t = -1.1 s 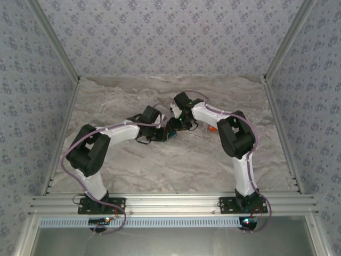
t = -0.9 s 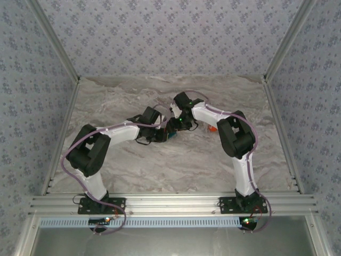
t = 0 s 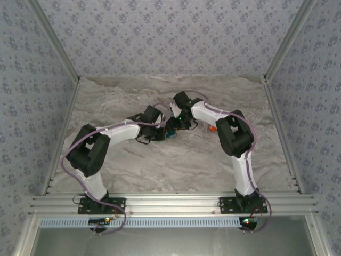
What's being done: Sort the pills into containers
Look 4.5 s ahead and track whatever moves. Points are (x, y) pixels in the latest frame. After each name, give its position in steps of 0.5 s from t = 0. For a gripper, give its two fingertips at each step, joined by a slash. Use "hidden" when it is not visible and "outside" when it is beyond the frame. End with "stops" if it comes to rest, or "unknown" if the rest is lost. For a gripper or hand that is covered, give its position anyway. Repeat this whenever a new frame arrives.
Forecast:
robot's left gripper: (163, 137)/(163, 137) (163, 137)/(163, 137) (162, 135)/(162, 135) (152, 113)/(156, 114) (118, 101)/(138, 101) (96, 109)/(118, 108) (93, 124)/(114, 124) (95, 127)/(114, 127) (101, 126)/(118, 126) (97, 121)/(115, 120)
robot's right gripper: (169, 131)/(177, 130) (168, 131)/(176, 130) (168, 131)/(176, 130) (168, 118)/(177, 117) (187, 90)/(204, 92) (237, 95)/(255, 103) (243, 112)/(262, 119) (240, 120)/(259, 125) (229, 125)/(247, 127) (230, 120)/(248, 122)

